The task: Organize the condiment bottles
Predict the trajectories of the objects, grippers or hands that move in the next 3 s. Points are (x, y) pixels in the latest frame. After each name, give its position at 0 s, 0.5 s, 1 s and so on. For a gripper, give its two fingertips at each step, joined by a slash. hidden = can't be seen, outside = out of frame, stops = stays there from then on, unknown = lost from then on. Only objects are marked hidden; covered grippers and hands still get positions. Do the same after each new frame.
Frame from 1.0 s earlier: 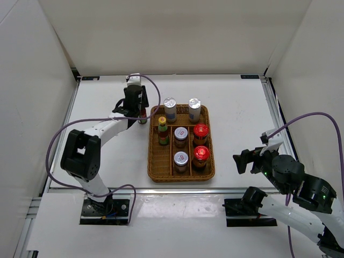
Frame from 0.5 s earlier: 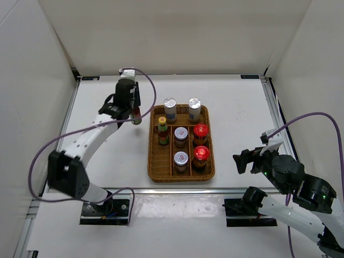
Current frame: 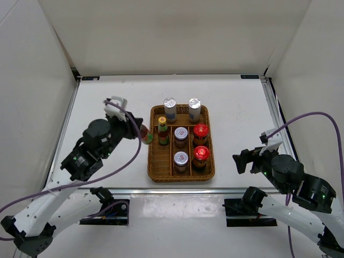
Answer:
yellow-capped sauce bottle with green label: (142, 131) (155, 146) (159, 152) stops
robot's left gripper: (135, 117)/(143, 119) (151, 130)/(158, 133) (158, 137)/(164, 141) (154, 129)/(170, 138) (104, 103)/(127, 107) (79, 136)/(102, 131) (81, 136)/(103, 131)
robot's right gripper: (234, 154)/(254, 148) (232, 154)/(253, 147) (231, 154)/(252, 147) (231, 154)/(251, 147) (230, 156)/(250, 147) (227, 160)/(245, 149) (225, 160)/(244, 148)

